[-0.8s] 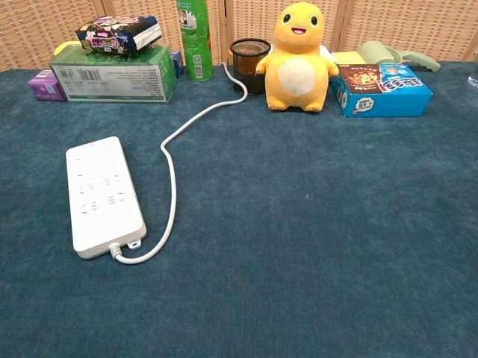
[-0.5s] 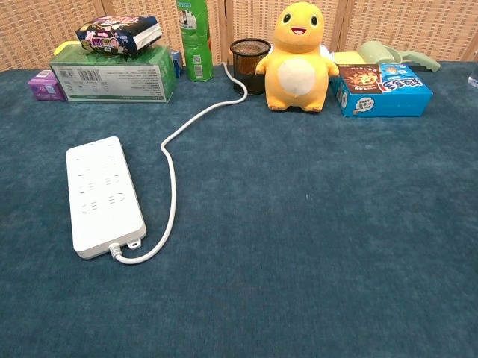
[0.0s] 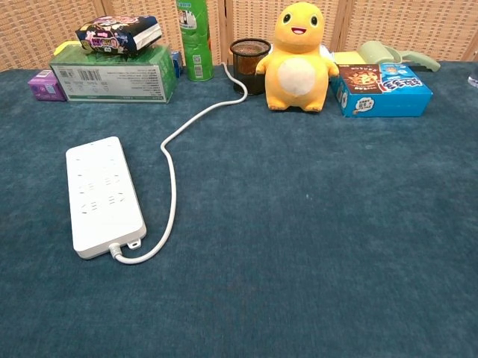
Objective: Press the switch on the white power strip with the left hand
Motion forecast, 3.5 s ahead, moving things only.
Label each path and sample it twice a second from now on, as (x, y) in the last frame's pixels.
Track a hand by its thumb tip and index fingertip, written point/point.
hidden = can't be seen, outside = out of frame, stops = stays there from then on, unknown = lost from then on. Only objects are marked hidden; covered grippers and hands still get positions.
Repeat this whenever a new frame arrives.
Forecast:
left robot hand: outside (0, 224)/(41, 163) (29, 235)/(69, 191) (55, 245)/(93, 214) (64, 245)/(98, 217) (75, 245)/(106, 219) (74, 242)/(106, 215) (69, 238)/(103, 207)

